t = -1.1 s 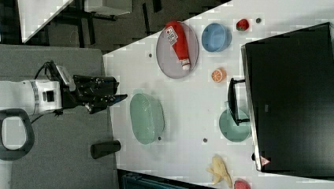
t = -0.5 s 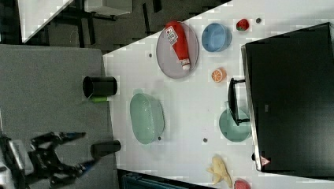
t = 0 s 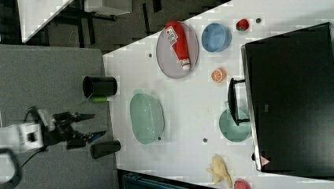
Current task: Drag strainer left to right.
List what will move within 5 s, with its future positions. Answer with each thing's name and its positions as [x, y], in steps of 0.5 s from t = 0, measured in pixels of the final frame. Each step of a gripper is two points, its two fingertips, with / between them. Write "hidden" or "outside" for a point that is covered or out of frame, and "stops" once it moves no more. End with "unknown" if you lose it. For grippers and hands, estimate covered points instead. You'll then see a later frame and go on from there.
green oval strainer: [147, 119] [147, 119] [147, 119] [147, 119] [148, 118] [149, 117] [151, 116] [159, 116] [168, 116] [177, 114] [187, 113]
black two-finger gripper: [95, 115]/[106, 132] [110, 115]/[117, 132] [126, 114]/[129, 131] [147, 112]/[149, 129] [152, 109]/[154, 128] [153, 107]/[156, 127] [155, 105]/[157, 126] [165, 104]/[166, 126] [176, 103]/[176, 126] [186, 101]/[186, 124] [196, 98]/[197, 122]

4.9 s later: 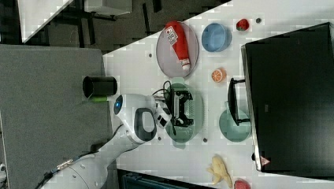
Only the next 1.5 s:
green oval strainer: [184, 113] [196, 112] [199, 112] [199, 112]
black two-finger gripper: [193, 98]/[194, 122] [207, 97]/[207, 123] [206, 99]/[208, 123] [202, 101]/[205, 123]

